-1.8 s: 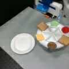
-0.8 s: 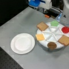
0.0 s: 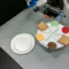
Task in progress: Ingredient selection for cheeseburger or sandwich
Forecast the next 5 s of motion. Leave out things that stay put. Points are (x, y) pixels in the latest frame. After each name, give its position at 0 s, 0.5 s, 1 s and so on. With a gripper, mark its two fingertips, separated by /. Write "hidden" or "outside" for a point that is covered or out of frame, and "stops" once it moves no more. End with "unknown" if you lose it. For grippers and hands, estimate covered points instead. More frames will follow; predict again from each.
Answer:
bread slice: (42, 26) (42, 26) (42, 26) (42, 26) (42, 26) (42, 26) (42, 26) (42, 26) (43, 26) (43, 26) (41, 21)
gripper: (37, 12)/(43, 11) (38, 18)/(42, 16) (38, 20)/(42, 18) (39, 22)/(43, 19) (39, 22)/(44, 20) (39, 25)/(43, 22) (39, 26)/(43, 23) (39, 27)/(43, 23) (40, 26)/(43, 24) (42, 25)/(42, 25) (41, 21)/(41, 21)

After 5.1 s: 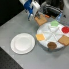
bread slice: (41, 20) (34, 16) (26, 24) (18, 32) (17, 38) (20, 41) (21, 42) (22, 42) (23, 43) (22, 43) (21, 43)
gripper: (39, 19)/(40, 19) (33, 15)/(33, 15) (25, 22)/(25, 23) (16, 31)/(17, 31) (15, 36)/(16, 37) (19, 39)/(20, 39) (21, 41)/(22, 41) (22, 41)/(22, 41) (22, 41)/(22, 41) (21, 40)/(22, 40) (19, 41)/(25, 42)

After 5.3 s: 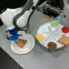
gripper: (19, 41)/(25, 42) (16, 38)/(23, 40) (16, 36)/(23, 38) (18, 32)/(25, 35) (25, 29)/(32, 33) (33, 28)/(41, 32) (38, 26)/(46, 31) (46, 25)/(54, 30) (47, 26)/(55, 31) (47, 28)/(55, 33) (48, 29)/(56, 33)

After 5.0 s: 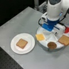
red tomato slice: (66, 30) (66, 30) (66, 30) (66, 30) (66, 30) (65, 29) (64, 28) hidden hidden hidden hidden
bread slice: (65, 40) (65, 40) (65, 40) (64, 40) (64, 40) (65, 40) (66, 36) (66, 30) (65, 29) (65, 28) (64, 28)
brown burger patty: (52, 45) (52, 45) (52, 45) (52, 45) (52, 45) (53, 45) (58, 45) (65, 41) (66, 40) (66, 40) (66, 39)
yellow cheese slice: (40, 37) (40, 37) (40, 37) (40, 37) (40, 37) (40, 38) (43, 41) (50, 44) (52, 45) (53, 45) (53, 45)
gripper: (48, 29)/(56, 33) (48, 29)/(56, 34) (48, 30)/(56, 35) (48, 32)/(56, 36) (48, 32)/(56, 36) (47, 32)/(56, 35) (47, 33)/(56, 34) (47, 35)/(56, 33) (47, 36)/(55, 32) stops

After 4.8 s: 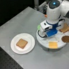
gripper: (47, 36)/(55, 32) (46, 35)/(55, 32) (45, 32)/(55, 30) (44, 30)/(54, 29) (40, 23)/(50, 24) (37, 19)/(46, 22) (35, 18)/(43, 22) (34, 20)/(41, 23) (35, 22)/(41, 23) (37, 24)/(42, 24) (37, 26)/(42, 26)

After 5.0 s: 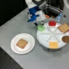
green lettuce piece: (41, 28) (41, 28) (41, 28) (41, 28) (41, 28) (41, 28) (41, 28) (41, 28) (41, 28) (41, 28) (37, 26)
gripper: (37, 26)/(42, 26) (39, 27)/(44, 26) (40, 28)/(44, 26) (40, 27)/(44, 26) (40, 27)/(44, 25) (40, 27)/(44, 25) (40, 27)/(44, 25) (40, 27)/(42, 26) (41, 27)/(41, 27) (40, 27)/(40, 27) (37, 25)/(37, 25)

